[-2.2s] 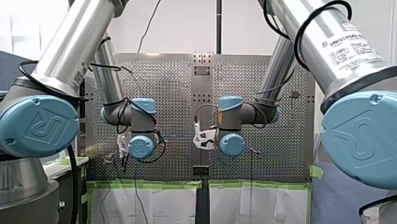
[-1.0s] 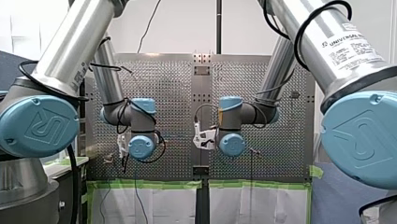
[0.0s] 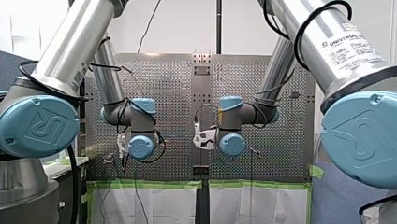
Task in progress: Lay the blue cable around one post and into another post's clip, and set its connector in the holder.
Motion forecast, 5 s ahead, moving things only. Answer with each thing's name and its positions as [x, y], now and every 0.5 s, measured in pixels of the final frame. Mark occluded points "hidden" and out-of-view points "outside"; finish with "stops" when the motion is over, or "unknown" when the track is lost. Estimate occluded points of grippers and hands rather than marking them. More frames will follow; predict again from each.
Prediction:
blue cable: [153, 146] [153, 146] [153, 146] [153, 146] [152, 149] [150, 151] [147, 148] [143, 146] [139, 138] [134, 132] [128, 127]
robot's left gripper: [156, 136] [156, 136] [156, 136] [156, 136] [156, 140] [156, 143] [155, 138] [152, 125] [150, 111] [144, 98] [136, 85]
robot's right gripper: [215, 133] [215, 133] [215, 133] [215, 133] [212, 139] [217, 152] [214, 140] [209, 115] [206, 91] [201, 77] [196, 68]

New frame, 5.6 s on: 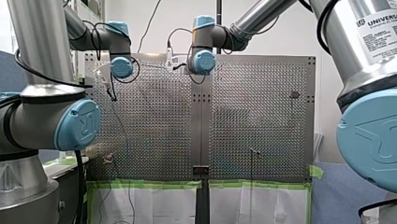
blue cable: [122, 121] [117, 116] [113, 112] [112, 109] [110, 108] [111, 110] [112, 112] [114, 112] [116, 111] [118, 109] [122, 108]
robot's left gripper: [125, 65] [114, 58] [114, 53] [113, 47] [109, 49] [106, 60] [110, 66] [112, 72] [114, 78] [120, 78] [122, 79]
robot's right gripper: [185, 67] [181, 55] [178, 49] [178, 44] [175, 46] [175, 49] [179, 59] [183, 66] [188, 75] [194, 84] [200, 93]

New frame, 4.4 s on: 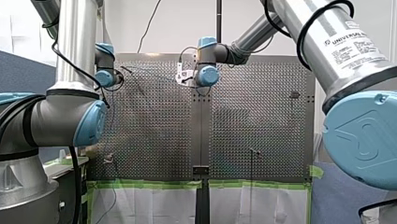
blue cable: [118, 110] [121, 108] [125, 107] [131, 105] [138, 104] [144, 105] [149, 106] [155, 107] [158, 109] [162, 110] [165, 111]
robot's left gripper: [118, 78] [122, 79] [121, 84] [121, 81] [122, 84] stops
robot's right gripper: [193, 82] [199, 91] [209, 101] [225, 109] [245, 117] [266, 124] [288, 135] [295, 158] [295, 175] [294, 178] [304, 182]

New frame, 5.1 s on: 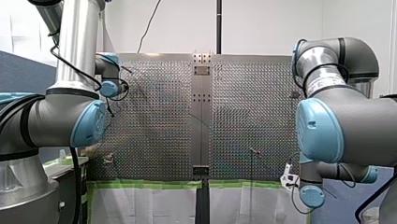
robot's left gripper: [124, 86] [123, 86] [122, 86] [122, 86] [119, 89] [118, 102] [117, 107] [119, 116] [117, 124] [113, 120] [112, 120]
robot's right gripper: [306, 182] [303, 162] [296, 164] [302, 170] [300, 169] [299, 169] [297, 169] [296, 169] stops

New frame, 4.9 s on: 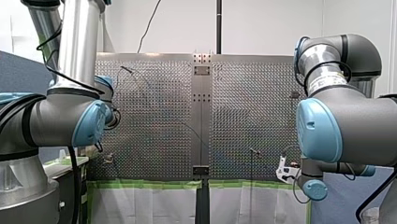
robot's left gripper: [112, 121] [111, 106] [106, 81] [103, 55] [107, 27] [111, 31] [115, 47] [117, 44] [119, 47] [119, 52] [115, 58]

